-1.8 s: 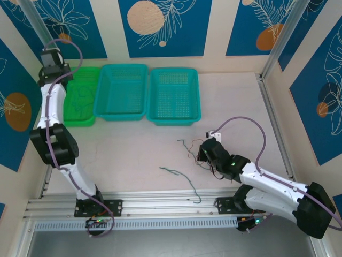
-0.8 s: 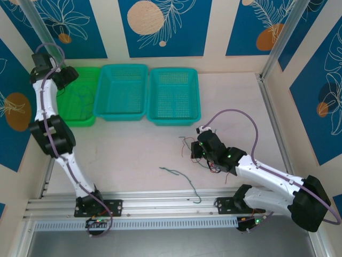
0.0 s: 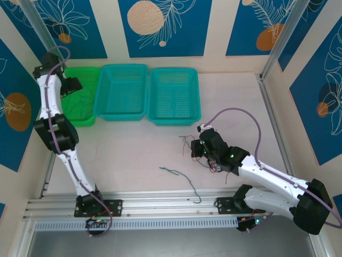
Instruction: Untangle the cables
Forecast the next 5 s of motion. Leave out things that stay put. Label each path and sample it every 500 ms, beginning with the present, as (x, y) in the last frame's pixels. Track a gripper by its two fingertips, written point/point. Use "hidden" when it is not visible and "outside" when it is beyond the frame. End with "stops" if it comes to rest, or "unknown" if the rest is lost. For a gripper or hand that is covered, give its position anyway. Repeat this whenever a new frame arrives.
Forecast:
blue cable: (216, 163) (207, 160) (208, 160) (209, 159) (210, 158) (209, 155) (208, 153) (206, 145) (204, 138) (199, 127) (184, 122)
green cable: (200, 153) (196, 155) (196, 154) (195, 153) (195, 152) (192, 151) (190, 150) (184, 150) (178, 149) stops
thin red cable: (193, 149) (168, 158) (170, 162) (171, 165) (172, 168) (171, 167) (170, 167) (167, 165) (164, 164) stops
kinked red cable: (219, 167) (211, 164) (211, 163) (211, 162) (210, 160) (207, 157) (204, 153) (194, 152) (185, 150) stops
robot's left gripper: (65, 97)/(79, 89) (109, 74)/(125, 72) (166, 116)/(176, 126) (199, 160)/(206, 169) (200, 155)/(207, 165) (199, 154)/(207, 164) (196, 151)/(204, 158) (191, 145)/(198, 147) (177, 148)/(185, 149) (175, 127)/(182, 126) (180, 125)/(180, 125)
robot's right gripper: (193, 143)/(193, 143) (155, 149)/(161, 145) (201, 135)/(208, 137) (218, 162)/(222, 167) (215, 162)/(218, 166) (213, 161)/(217, 166) (213, 152)/(213, 152) (203, 145)/(203, 146) (218, 134)/(218, 134) (208, 125)/(208, 125) (196, 123)/(197, 123)

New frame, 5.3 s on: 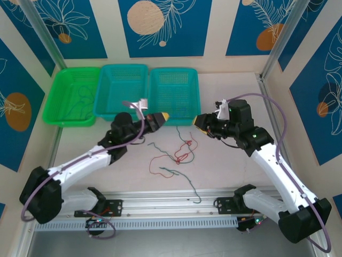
blue cable: (173, 118) (93, 99) (76, 103) (79, 105) stops
green cable: (175, 149) (175, 149) (175, 149) (175, 149) (175, 149) (175, 150) (174, 151) (173, 153) (167, 151) (162, 153) (159, 156)
green cable: (183, 182) (183, 182) (183, 182) (183, 182) (183, 182) (183, 182) (183, 182) (183, 182) (183, 182) (179, 185) (174, 188)
thin red cable: (162, 164) (162, 164) (162, 164) (162, 164) (162, 164) (161, 164) (161, 164) (160, 163) (154, 159) (151, 159) (150, 161)
kinked red cable: (186, 149) (186, 149) (186, 149) (186, 149) (186, 149) (187, 152) (187, 157) (187, 162) (181, 160) (175, 164) (172, 170)
robot's left gripper: (167, 115)/(167, 115) (82, 93)/(82, 92) (59, 99)/(69, 85) (105, 92)/(117, 86) (154, 149)/(165, 145) (159, 153)/(169, 148) (167, 150)/(167, 150) (165, 139)/(165, 139) (148, 126)/(148, 126) (154, 129)/(154, 129) (141, 122)/(141, 122)
robot's right gripper: (193, 122)/(197, 125) (192, 120)/(196, 123) (194, 124)/(199, 127) (196, 130)/(202, 134) (195, 138)/(202, 141) (193, 139)/(200, 143) (182, 150)/(192, 152) (188, 154)/(197, 155) (203, 149)/(213, 152) (166, 153)/(178, 149) (185, 156)/(185, 156)

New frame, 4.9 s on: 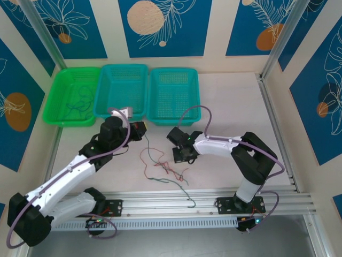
green cable: (160, 157) (156, 151) (153, 145) (146, 134) (133, 119) (112, 90) (151, 89) (171, 98) (175, 106) (176, 107) (176, 108)
thin red cable: (151, 161) (148, 161) (145, 161) (151, 159) (157, 158) stops
kinked red cable: (172, 170) (174, 167) (176, 164) (178, 170) (189, 172) stops
robot's left gripper: (145, 124)/(145, 124) (137, 122)/(137, 122) (142, 120)/(142, 120) (126, 108)/(126, 108) (109, 89)/(109, 89) (100, 71)/(100, 71) (133, 56)/(133, 56) (165, 70)/(170, 69) (152, 69)/(168, 69) (137, 85)/(154, 93) (129, 147)/(145, 149)
robot's right gripper: (181, 157)/(182, 157) (189, 153)/(194, 153) (150, 158)/(157, 148) (162, 147)/(163, 145) (179, 151)/(184, 148) (187, 142)/(201, 137) (202, 142)/(217, 141) (204, 145)/(219, 145) (205, 144)/(221, 144) (187, 153)/(201, 149) (167, 184)/(177, 173)

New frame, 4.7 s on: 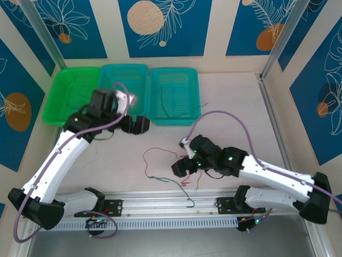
green cable: (174, 188) (173, 184) (172, 181) (182, 137) (179, 108) (172, 103) stops
thin red cable: (157, 158) (158, 158) (159, 158) (159, 158) (159, 158) (159, 158) (159, 158) (159, 158) (161, 156) (152, 150) (141, 135)
kinked red cable: (190, 170) (190, 170) (190, 170) (190, 170) (190, 170) (190, 170) (190, 170) (190, 170) (190, 171) (193, 167) (197, 163)
robot's left gripper: (133, 118)/(149, 123) (127, 153)/(143, 155) (135, 160)/(146, 162) (143, 150)/(150, 154) (130, 136)/(143, 137) (132, 141)/(145, 143) (139, 148)/(154, 156) (144, 149)/(155, 155) (149, 150)/(150, 151) (136, 142)/(136, 142) (119, 131)/(119, 131)
robot's right gripper: (174, 167)/(187, 159) (169, 186)/(175, 177) (172, 175)/(172, 174) (187, 133)/(187, 133) (186, 82)/(186, 82) (181, 88)/(188, 88) (194, 130)/(204, 129) (182, 158)/(194, 156) (185, 158)/(192, 157) (200, 156)/(204, 157) (206, 157)/(212, 159)

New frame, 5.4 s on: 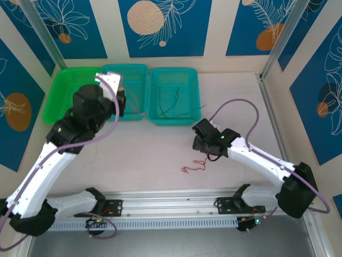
thin red cable: (130, 101) (134, 86) (126, 99) (125, 103) stops
kinked red cable: (197, 164) (197, 164) (197, 164) (197, 164) (197, 164) (190, 148) (177, 121) (165, 94) (135, 97) (132, 102) (134, 103)
robot's left gripper: (121, 89)/(121, 89) (106, 52)/(106, 52) (109, 83)/(120, 83) (115, 73)/(129, 70) (158, 126)/(168, 135) (157, 155)/(162, 172) (155, 151)/(159, 171) (135, 126)/(152, 138) (108, 130)/(130, 135) (105, 133)/(127, 137) (93, 139)/(116, 140)
robot's right gripper: (198, 144)/(209, 146) (203, 142)/(214, 145) (206, 145)/(217, 149) (206, 148)/(217, 152) (205, 153)/(215, 158) (207, 157)/(208, 157) (203, 125)/(203, 125) (176, 82)/(176, 82) (144, 79)/(144, 79) (139, 88)/(144, 86) (197, 98)/(208, 95)

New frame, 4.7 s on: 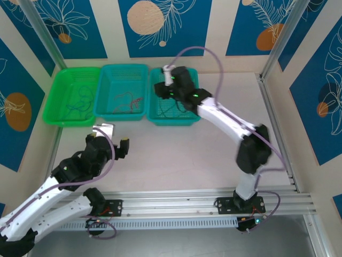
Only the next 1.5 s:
robot's left gripper: (101, 135)/(124, 138) (89, 140)/(111, 139) (92, 135)/(112, 135) (100, 125)/(118, 125)
robot's right gripper: (156, 86)/(162, 84) (212, 115)/(227, 112) (226, 125)/(244, 129) (218, 120)/(236, 121)

